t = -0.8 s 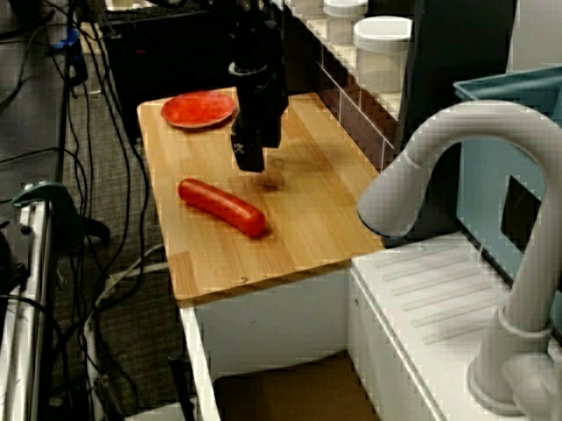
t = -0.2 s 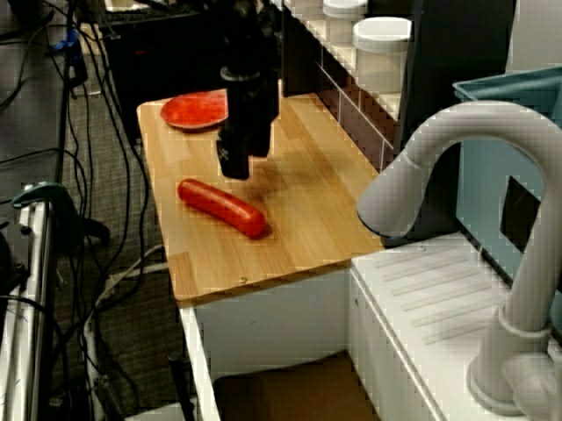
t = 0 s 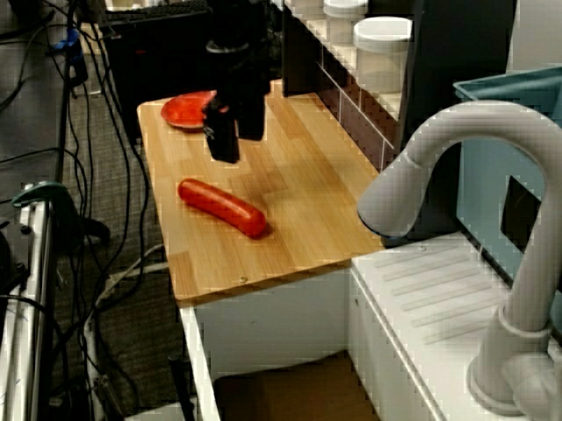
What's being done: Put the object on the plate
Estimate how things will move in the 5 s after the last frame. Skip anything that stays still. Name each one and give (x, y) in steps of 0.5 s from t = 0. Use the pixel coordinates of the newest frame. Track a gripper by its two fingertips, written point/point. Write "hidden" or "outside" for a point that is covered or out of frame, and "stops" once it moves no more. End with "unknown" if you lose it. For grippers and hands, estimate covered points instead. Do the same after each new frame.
red sausage: (222, 207) (222, 207) (222, 207) (221, 207) (220, 202) (205, 139) (199, 80) (188, 86) (173, 87) (175, 97) (185, 104)
black robot gripper: (227, 160)/(252, 138) (219, 150)/(247, 127) (205, 212)/(234, 183) (221, 229)/(246, 203) (226, 225)/(243, 202) (210, 157)/(227, 137) (208, 93)/(207, 77) (197, 98)/(198, 82) (183, 99)/(186, 81) (186, 108)/(190, 91) (198, 120)/(205, 102)

